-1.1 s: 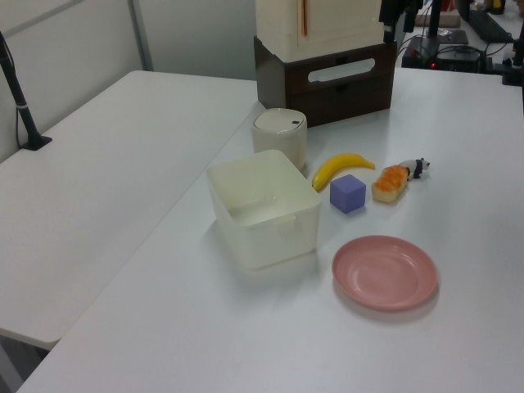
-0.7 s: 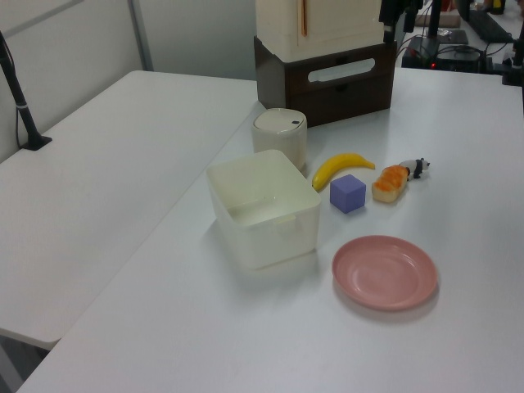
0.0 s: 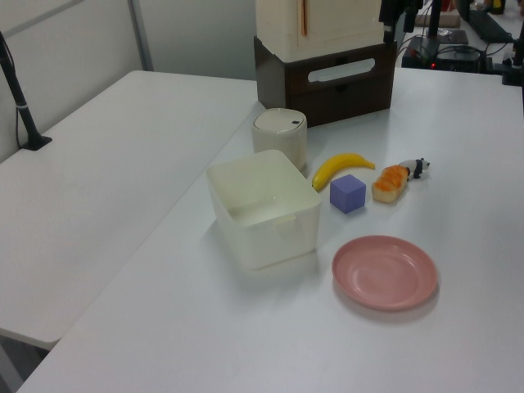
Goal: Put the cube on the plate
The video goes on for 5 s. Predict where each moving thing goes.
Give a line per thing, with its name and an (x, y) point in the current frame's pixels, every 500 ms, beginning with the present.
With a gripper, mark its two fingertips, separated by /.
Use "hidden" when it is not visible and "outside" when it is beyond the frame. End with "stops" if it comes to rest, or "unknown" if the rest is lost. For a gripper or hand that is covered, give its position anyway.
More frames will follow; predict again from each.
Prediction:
purple cube: (348, 193) (348, 193) (348, 193) (348, 193) (348, 193) (350, 192) (355, 190) (349, 183) (352, 191) (370, 214) (389, 239)
gripper: (409, 32)/(390, 42) (408, 34)/(390, 49) (390, 67)/(376, 88) (367, 130)/(350, 153) (364, 159)/(343, 182) (368, 176)/(344, 198) (369, 187)/(350, 207) (364, 188)/(350, 202) (362, 185)/(350, 201) (386, 213)/(378, 234) (404, 225)/(396, 255)

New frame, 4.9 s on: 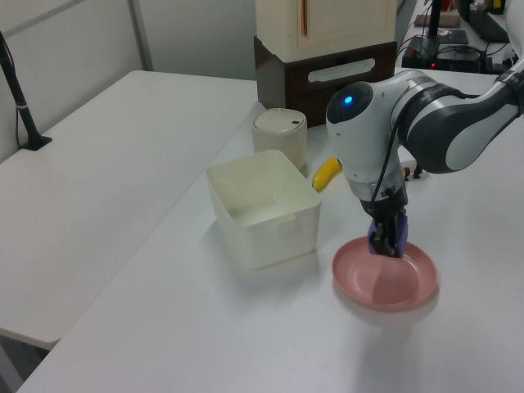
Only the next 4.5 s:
purple cube: (387, 236) (398, 254) stops
gripper: (402, 229)/(394, 255) (406, 217)/(395, 255) (404, 154)/(391, 190) (414, 54)/(400, 78) (447, 0)/(430, 12) (428, 1)/(409, 12) outside/(401, 2) (412, 13)/(391, 19) (401, 44)/(383, 54) (391, 56)/(378, 68)

